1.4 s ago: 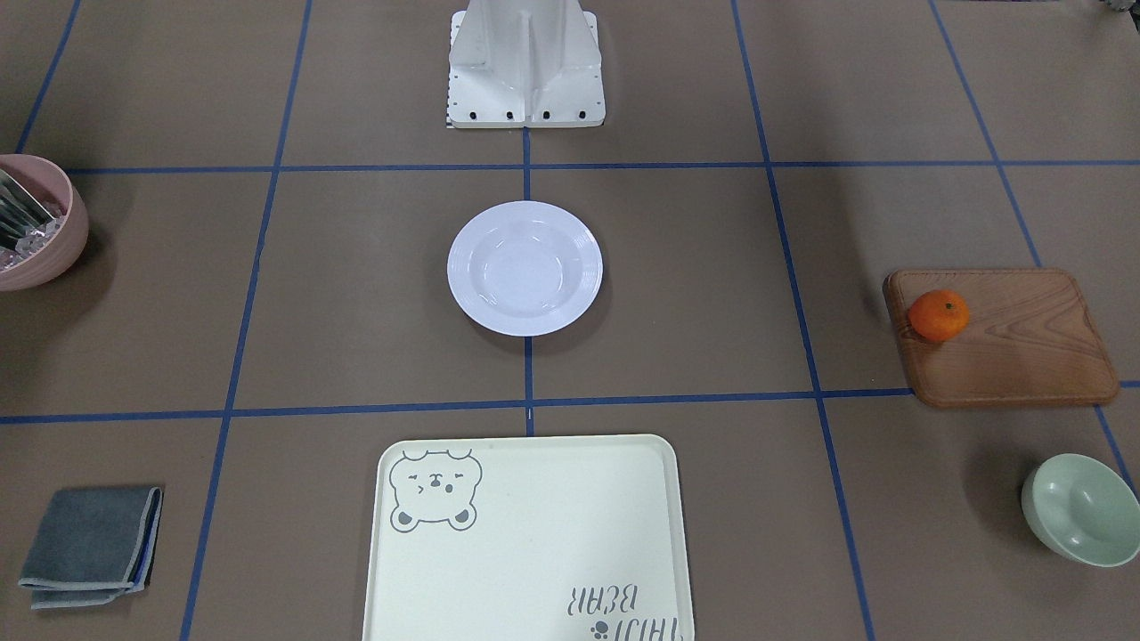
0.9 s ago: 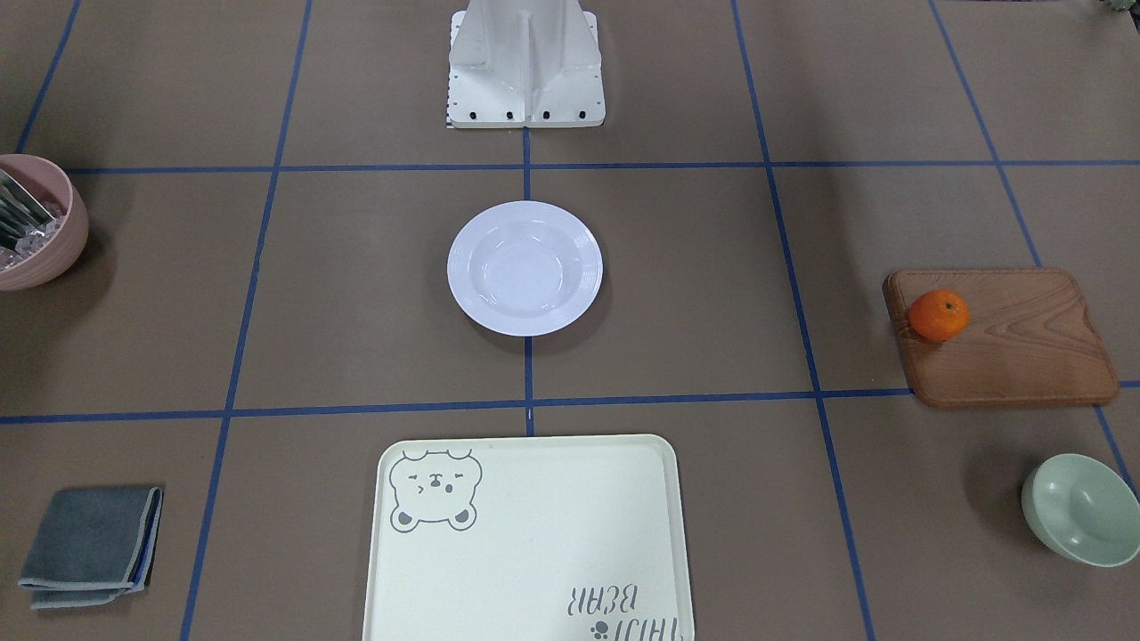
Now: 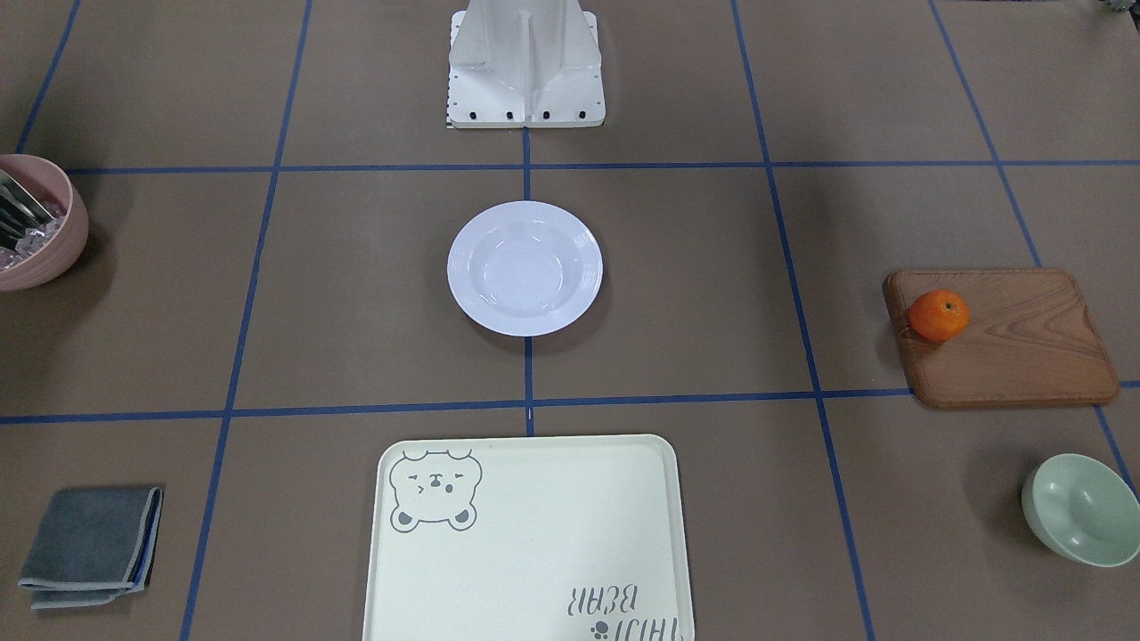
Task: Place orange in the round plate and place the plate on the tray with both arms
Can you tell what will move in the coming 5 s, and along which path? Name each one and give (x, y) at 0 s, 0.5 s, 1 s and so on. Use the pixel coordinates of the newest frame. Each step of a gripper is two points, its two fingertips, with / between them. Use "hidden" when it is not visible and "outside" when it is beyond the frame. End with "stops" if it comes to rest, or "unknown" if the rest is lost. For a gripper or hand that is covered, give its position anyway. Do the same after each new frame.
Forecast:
orange: (939, 315) (939, 315) (939, 315) (937, 315) (935, 316) (932, 317) (845, 321) (744, 319) (638, 287) (533, 254) (522, 257)
robot's left gripper: outside outside (1056, 315)/(989, 296) (992, 320)/(930, 304) (970, 323)/(910, 309) (951, 326)/(903, 313) (900, 338)/(854, 323) (754, 325)/(704, 317) (604, 266)/(553, 263) (543, 254)/(495, 254) (548, 264)/(501, 266)
robot's right gripper: outside outside outside outside outside outside outside (34, 296)/outside (141, 291)/(62, 318) (240, 303)/(165, 321) (265, 298)/(192, 317)

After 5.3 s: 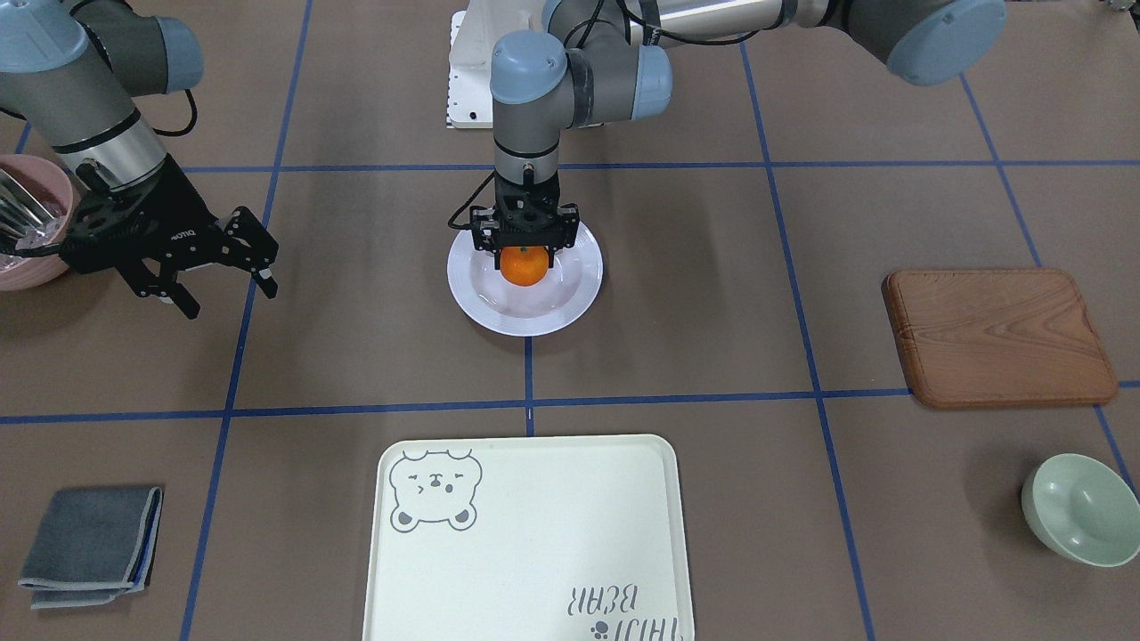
robot's left gripper: (547, 266)/(501, 267) (547, 262)/(486, 259) (659, 306)/(590, 295) (968, 387)/(879, 365) outside outside outside stops
robot's right gripper: (272, 296)/(199, 315) (289, 287)/(219, 305) (318, 270)/(255, 279) (346, 264)/(293, 262) (371, 255)/(321, 251) (383, 242)/(338, 236) (437, 219)/(402, 211) (485, 222)/(451, 211) (482, 232)/(455, 223) (480, 241)/(458, 234) (484, 251)/(467, 244)

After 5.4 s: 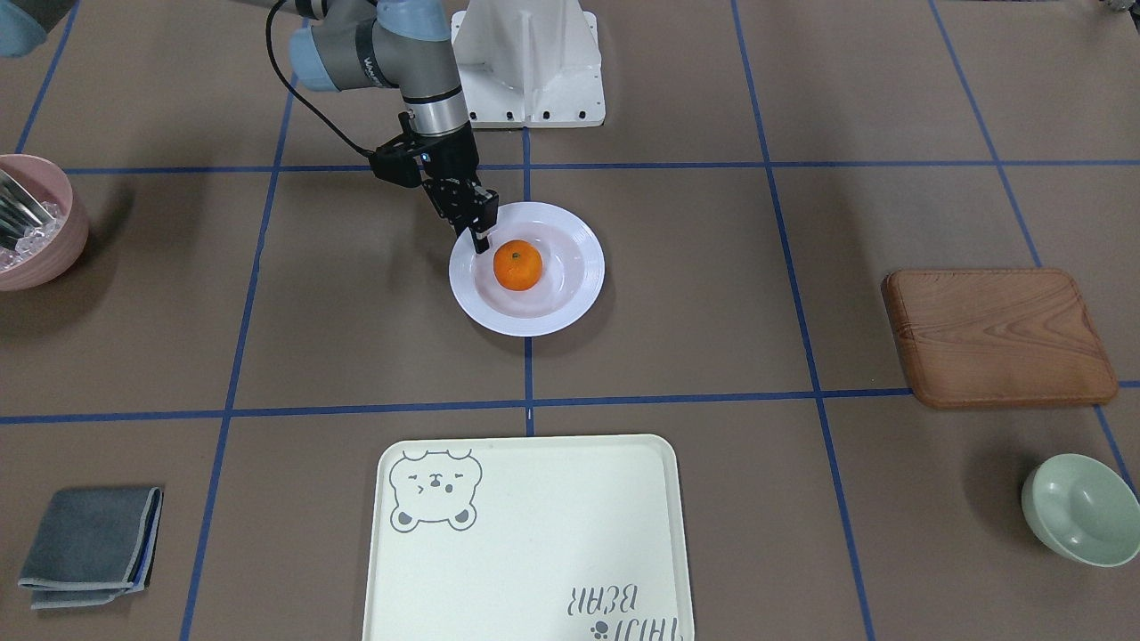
orange: (517, 265) (518, 268) (520, 272) (526, 278) (552, 301) (554, 297) (556, 292) (554, 298) (529, 365) (541, 480) (552, 595)
round white plate: (527, 269) (528, 272) (530, 275) (530, 278) (527, 276) (530, 269) (533, 262) (533, 265) (508, 328) (524, 440) (540, 552)
robot's right gripper: (483, 253)/(468, 248) (483, 253)/(470, 248) (485, 247)/(476, 244) (482, 243)/(479, 242) (480, 241)/(479, 241) (482, 238)/(480, 237) (487, 223)/(485, 222) (472, 237)/(471, 236) (456, 308)/(454, 307) (490, 436)/(489, 434) (495, 501)/(494, 498)

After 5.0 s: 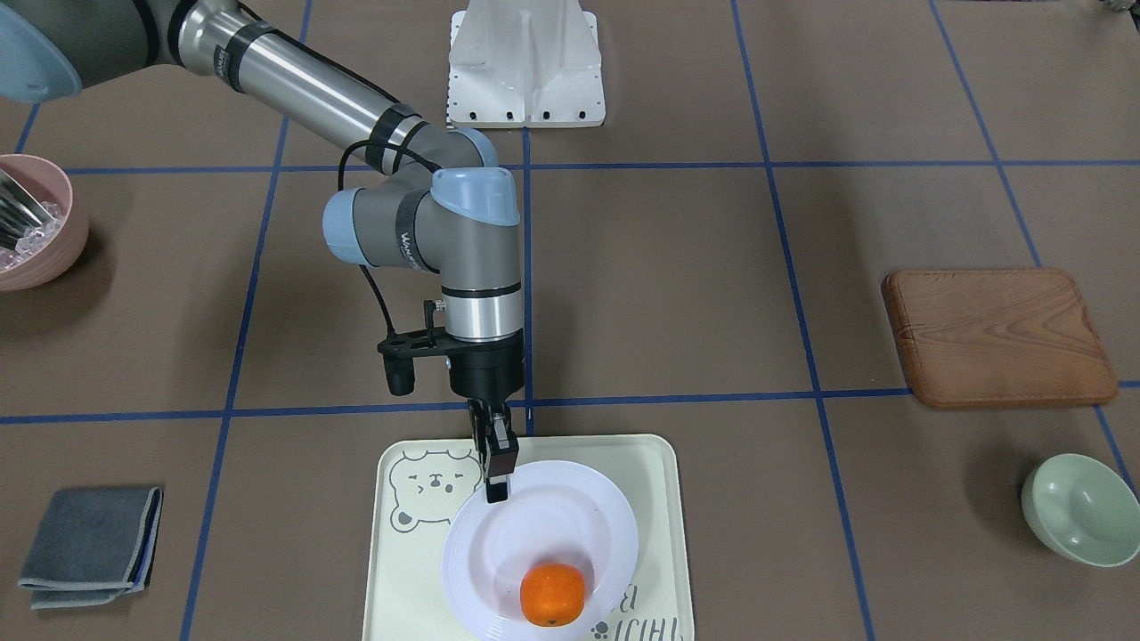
orange: (552, 595) (566, 604) (558, 583) (546, 557) (538, 538) stops
robot's right gripper: (495, 501)/(494, 498) (499, 515)/(492, 500) (496, 473)/(461, 439) (427, 429)/(367, 399) (212, 434)/(126, 423) outside outside outside outside outside outside

